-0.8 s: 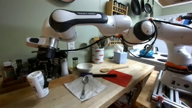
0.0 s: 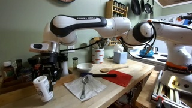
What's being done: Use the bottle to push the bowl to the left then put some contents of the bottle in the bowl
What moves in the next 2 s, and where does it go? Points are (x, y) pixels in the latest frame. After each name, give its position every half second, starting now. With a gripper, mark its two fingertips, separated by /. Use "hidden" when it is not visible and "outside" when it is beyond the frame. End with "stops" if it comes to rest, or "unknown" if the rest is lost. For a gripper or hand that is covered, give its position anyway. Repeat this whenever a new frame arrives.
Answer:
white cylindrical shaker bottle: (43, 89) (47, 89) (52, 89) stops
gripper: (41, 91)/(52, 90) (45, 92)/(55, 91) (44, 89)/(59, 88) (44, 80)/(61, 79) (40, 68)/(59, 67)

